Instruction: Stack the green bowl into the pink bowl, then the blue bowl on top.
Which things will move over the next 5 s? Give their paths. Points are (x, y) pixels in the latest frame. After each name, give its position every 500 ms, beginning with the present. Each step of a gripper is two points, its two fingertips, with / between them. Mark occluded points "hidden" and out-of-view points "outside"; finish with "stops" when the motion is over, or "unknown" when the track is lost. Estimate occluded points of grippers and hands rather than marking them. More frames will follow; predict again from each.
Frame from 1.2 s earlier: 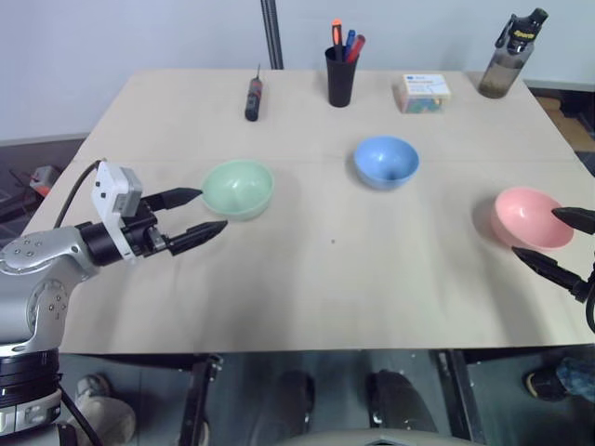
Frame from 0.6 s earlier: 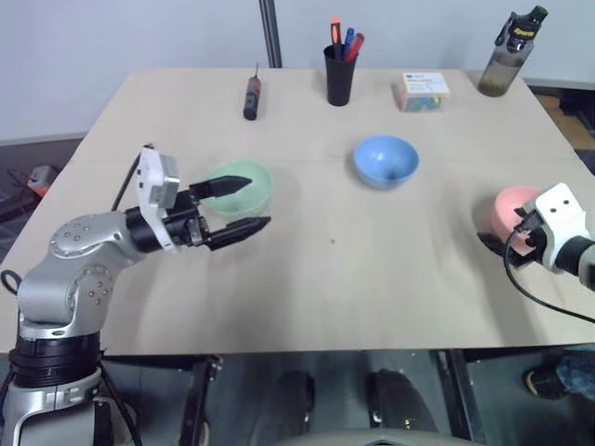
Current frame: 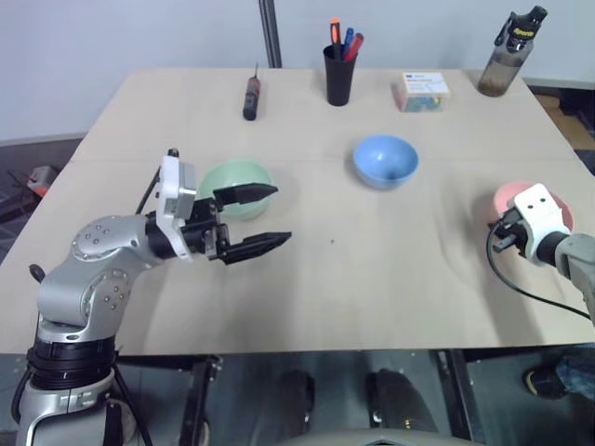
pink bowl: (532, 216) (384, 217) (340, 222) (330, 218) (340, 217) (351, 216) (342, 217) (340, 218) stops
green bowl: (237, 190) (234, 190) (235, 190) (241, 185) (264, 173) (286, 162) (351, 198) (341, 213) (336, 214) stops
blue bowl: (385, 162) (382, 161) (382, 161) (383, 161) (385, 161) (388, 161) (383, 161) (381, 161) (377, 159) (360, 166) (343, 173)
left gripper: (278, 189)/(292, 234) (266, 187)/(285, 228) (248, 190)/(271, 227) (247, 198)/(267, 230) (268, 195)/(284, 216) (290, 191)/(300, 202) (343, 219)/(346, 237) (334, 212)/(325, 249) (261, 194)/(279, 232) (258, 193)/(277, 230) (256, 192)/(276, 229)
right gripper: (499, 220)/(489, 226) (378, 235)/(363, 251) (347, 222)/(329, 257) (357, 193)/(335, 240) (374, 195)/(350, 241) (390, 196)/(365, 242) (449, 199)/(414, 240) (450, 192)/(413, 230) (403, 158)/(383, 195) (378, 176)/(360, 204) (353, 194)/(337, 214)

